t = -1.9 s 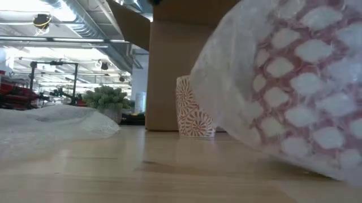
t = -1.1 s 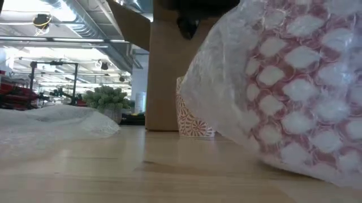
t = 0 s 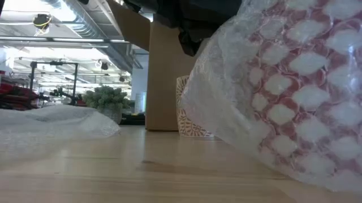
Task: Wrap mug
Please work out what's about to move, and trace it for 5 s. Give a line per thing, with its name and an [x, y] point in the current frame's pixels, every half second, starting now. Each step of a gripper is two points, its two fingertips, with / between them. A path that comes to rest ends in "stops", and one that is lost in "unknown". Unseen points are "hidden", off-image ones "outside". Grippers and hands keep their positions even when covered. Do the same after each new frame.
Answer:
red and white lattice mug: [320, 89] [325, 89] [326, 88] [327, 88] [329, 89] [330, 89] [331, 89] [333, 89] [337, 89] [339, 91] [348, 89]
bubble wrap sheet: [292, 90] [297, 90] [297, 90] [297, 90] [297, 90] [299, 90] [301, 90] [302, 90] [302, 89] [301, 90] [307, 88]
left gripper: [300, 11]/[291, 3] [302, 11]/[293, 3] [303, 11]/[294, 3] [303, 11]/[294, 3] outside [291, 8]/[283, 1] [295, 11]/[287, 2] [298, 11]/[290, 3] [301, 9]/[293, 2] [300, 8]/[293, 2] [302, 12]/[296, 5]

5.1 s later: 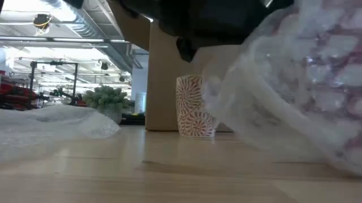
red and white lattice mug: [350, 88] [348, 90] [344, 91] [338, 89] [333, 87] [337, 89] [340, 89] [334, 88] [335, 89] stops
left gripper: [303, 12]/[297, 6] outside outside [294, 10]/[286, 2] stops

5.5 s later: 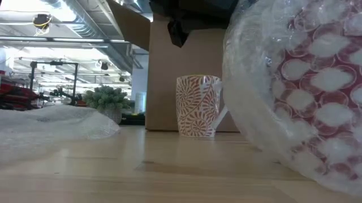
red and white lattice mug: [337, 91] [337, 91] [337, 91] [337, 91] [337, 91] [338, 91] [341, 91] [343, 91] [346, 91] stops
left gripper: [293, 8]/[284, 1] [293, 8]/[284, 1] [293, 8]/[284, 1] [293, 8]/[284, 1] [293, 9]/[284, 2] outside outside outside [299, 7]/[291, 1] stops

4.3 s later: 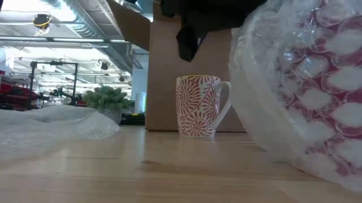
red and white lattice mug: [346, 91] [346, 91] [347, 91] [349, 91] [350, 91] [350, 91] [351, 92] [354, 92] [355, 93] [353, 94] [351, 95]
left gripper: [299, 7]/[291, 1] [300, 7]/[292, 1] [301, 7]/[293, 1] [303, 7]/[295, 1] outside outside [303, 11]/[297, 3] [307, 9]/[300, 2] [308, 7]/[302, 1] outside [320, 5]/[314, 0]

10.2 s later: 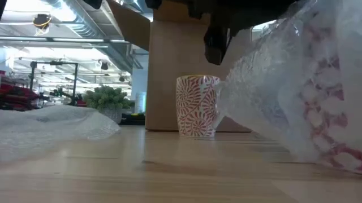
red and white lattice mug: [355, 94] [348, 106] [342, 104] [329, 100] [323, 99] [319, 101] [315, 100] [302, 93] [301, 93] [303, 94] [311, 99]
bubble wrap sheet: [318, 89] [328, 90] [327, 87] [320, 85] [317, 82] [315, 82] [312, 82] [302, 83] [301, 84] [303, 85] [307, 88]
left gripper: [325, 8]/[320, 2] [327, 32]/[322, 26] [328, 26]/[324, 20] [330, 14]/[326, 8] [317, 19]/[313, 12] [310, 23]/[306, 16] [305, 26]/[301, 19] [294, 34]/[290, 27] [291, 33]/[286, 26] [286, 31]/[280, 20] outside

